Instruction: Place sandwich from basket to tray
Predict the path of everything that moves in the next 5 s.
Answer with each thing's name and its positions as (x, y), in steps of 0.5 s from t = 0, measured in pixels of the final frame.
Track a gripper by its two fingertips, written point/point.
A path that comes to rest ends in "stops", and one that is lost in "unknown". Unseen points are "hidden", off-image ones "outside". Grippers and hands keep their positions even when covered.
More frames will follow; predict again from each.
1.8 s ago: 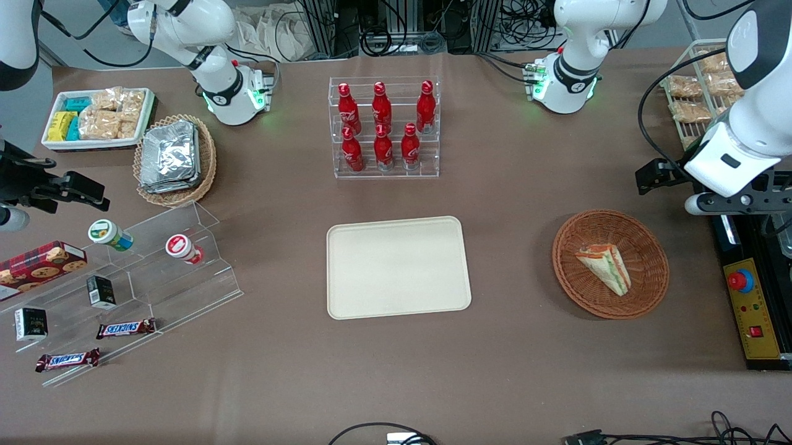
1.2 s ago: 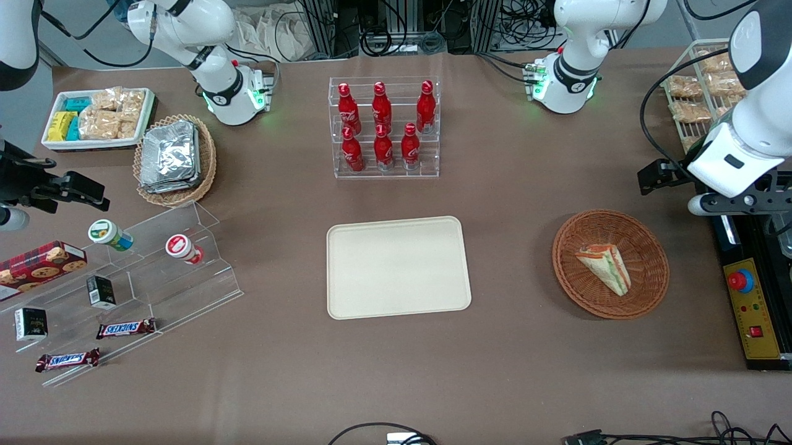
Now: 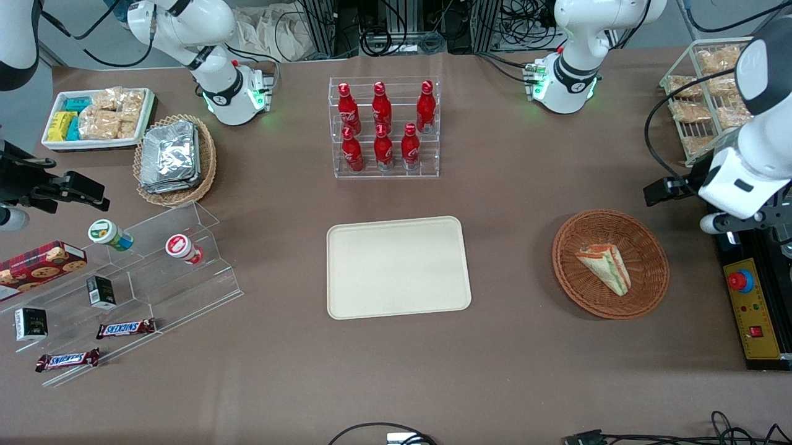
wrapped triangular sandwich: (604, 267) (604, 267) (604, 267) (604, 267) (604, 267) (604, 267) (604, 267) (602, 266) (593, 263) (584, 259) (537, 254)
gripper: (649, 202)/(696, 194) (632, 232)/(671, 214) (620, 259)/(653, 238) (606, 275)/(635, 255) (595, 278)/(622, 258) (598, 275)/(623, 255) (593, 273)/(616, 256) (599, 268)/(607, 261) (605, 261)/(614, 255) (585, 257)/(595, 254) (532, 249)/(542, 247)

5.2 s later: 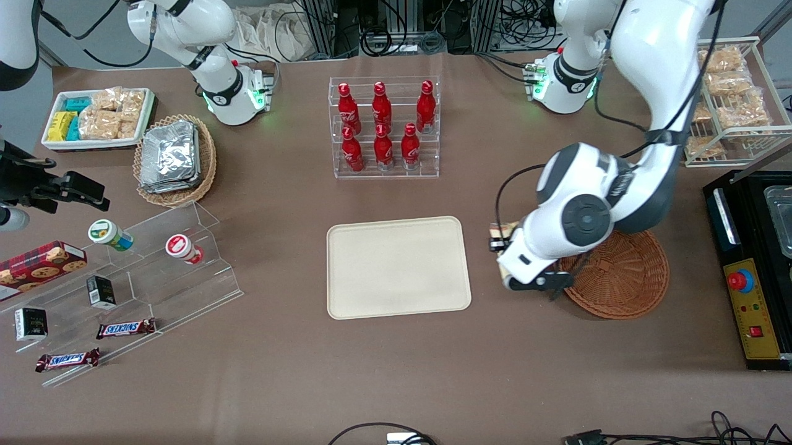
wrapped triangular sandwich: (511, 252) hidden hidden hidden hidden hidden (438, 258) stops
gripper: (505, 248)/(515, 248) (465, 250)/(474, 250) (444, 252)/(453, 252) (439, 255)/(448, 255) (431, 253)/(452, 253) (423, 262)/(456, 263) (455, 261)/(494, 258) (539, 237)/(586, 233) (632, 204)/(686, 204) (674, 197)/(726, 197) (669, 196)/(721, 197)

